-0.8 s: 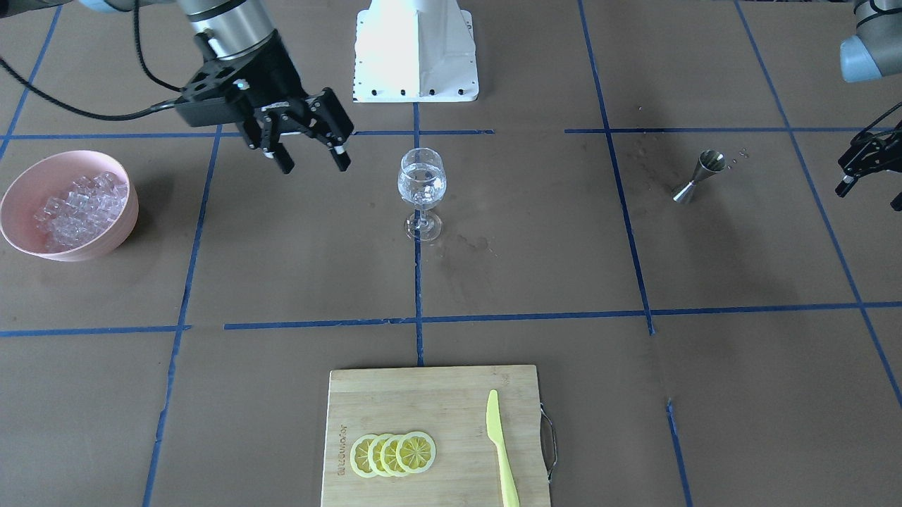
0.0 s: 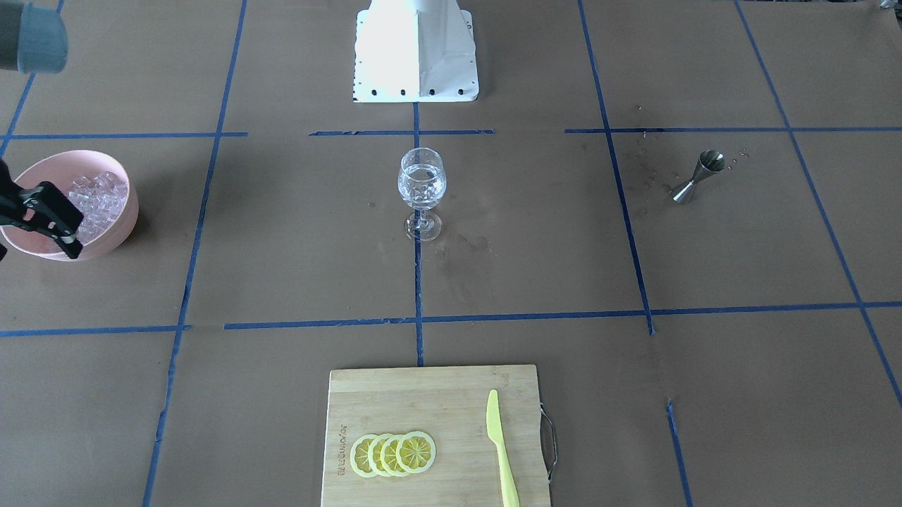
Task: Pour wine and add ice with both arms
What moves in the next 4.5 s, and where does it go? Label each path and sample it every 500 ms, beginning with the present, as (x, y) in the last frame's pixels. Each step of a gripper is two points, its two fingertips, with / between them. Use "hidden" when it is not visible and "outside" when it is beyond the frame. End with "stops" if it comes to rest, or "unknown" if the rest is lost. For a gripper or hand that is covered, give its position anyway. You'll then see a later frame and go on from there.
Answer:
robot's right gripper: (88, 255)/(18, 259) outside outside outside outside outside outside outside outside outside

